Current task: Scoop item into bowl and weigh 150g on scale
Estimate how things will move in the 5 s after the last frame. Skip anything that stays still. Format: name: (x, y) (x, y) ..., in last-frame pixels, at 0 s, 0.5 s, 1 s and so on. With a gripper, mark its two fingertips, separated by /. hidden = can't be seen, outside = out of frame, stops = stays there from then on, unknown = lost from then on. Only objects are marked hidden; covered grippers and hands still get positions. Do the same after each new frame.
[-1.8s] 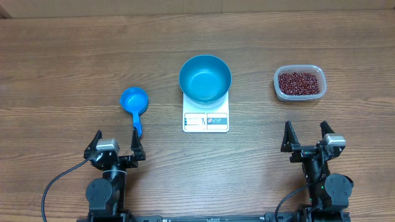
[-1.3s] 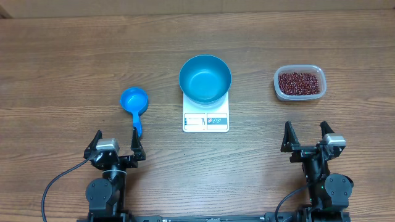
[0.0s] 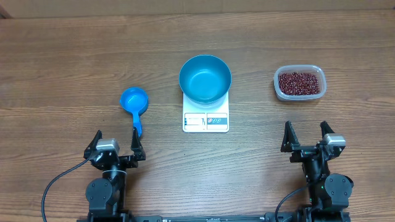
robot's left gripper: (102, 131)/(135, 129) (102, 131)/(135, 129) (102, 131)/(135, 129) (102, 131)/(135, 129) (102, 131)/(135, 129) (102, 131)/(135, 129) (102, 131)/(135, 129) (105, 132)/(137, 130) (103, 129)/(136, 126) (104, 108)/(137, 105) (108, 98)/(139, 98)

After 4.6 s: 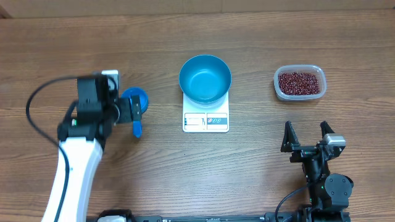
blue plastic scoop: (135, 107) (135, 107) (135, 107) (135, 107) (135, 107) (135, 107) (134, 107) (133, 106) (132, 103) (131, 97) (134, 87)
robot's left gripper: (104, 104)/(137, 102) (107, 98)/(138, 98) (100, 99)/(130, 99) (104, 100)/(133, 101) (105, 99)/(133, 99) (107, 101)/(134, 101) (111, 102)/(132, 102) (118, 102)/(125, 102) (122, 101)/(122, 101) (121, 99)/(121, 99) (111, 72)/(111, 72)

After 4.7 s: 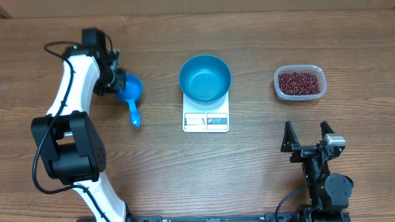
blue plastic scoop: (130, 95) (137, 82) (143, 69) (186, 73) (206, 73) (211, 70) (216, 68) (219, 65) (226, 66) (234, 69) (239, 70)
robot's left gripper: (118, 88)/(118, 88) (108, 72)/(108, 72) (127, 76)/(127, 76) (177, 80)/(177, 80) (190, 79)/(190, 79) (193, 77)/(193, 77) (198, 77)/(198, 77) (201, 76)/(201, 76) (213, 79)/(213, 79) (222, 82)/(223, 82) (222, 82)/(222, 82)
robot's right gripper: (289, 123)/(322, 122) (289, 123)/(322, 122) (289, 123)/(322, 122) (289, 123)/(322, 122) (290, 122)/(323, 122) (291, 122)/(318, 124) (274, 99)/(296, 103) (257, 72)/(262, 81) (259, 66)/(261, 80) (256, 68)/(257, 77) (258, 67)/(259, 73)

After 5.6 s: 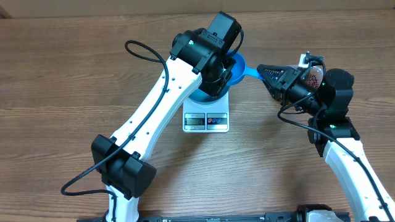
blue plastic scoop: (238, 69) (240, 70) (241, 72) (241, 73) (242, 74) (249, 77) (256, 79) (257, 80) stops
robot's left gripper: (223, 81)/(223, 81) (224, 82)/(224, 82) (219, 90)/(232, 68) (217, 91)/(237, 63) (203, 75)/(234, 55) (186, 64)/(222, 68) (156, 53)/(194, 56) (148, 52)/(184, 55) (147, 60)/(182, 63) (154, 66)/(186, 69) (155, 73)/(186, 77)
robot's right gripper: (259, 68)/(260, 71) (260, 69)/(260, 70) (260, 70)/(260, 70) (260, 71)/(260, 71) (261, 72)/(261, 72) (265, 77)/(265, 77) (278, 76)/(278, 76) (276, 78)/(276, 78) stops

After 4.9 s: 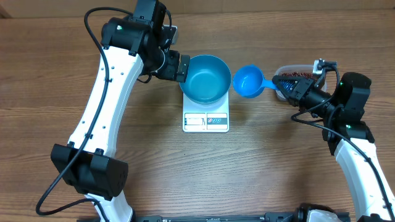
blue plastic scoop: (256, 83) (260, 85) (264, 79) (268, 71) (275, 69) (283, 70) stops
robot's left gripper: (155, 72)/(186, 76) (148, 75)/(179, 79) (178, 108)/(202, 123) (195, 109)/(211, 123) (217, 124)/(217, 124) (222, 127)/(222, 127) (219, 119)/(219, 119) (219, 130)/(219, 131) (215, 120)/(215, 121) (211, 121)/(211, 121) (210, 124)/(210, 124)
robot's right gripper: (275, 80)/(275, 80) (281, 83)/(281, 83) (281, 82)/(281, 82) (285, 72)/(285, 72) (301, 68)/(301, 68) (303, 71)/(303, 71) stops

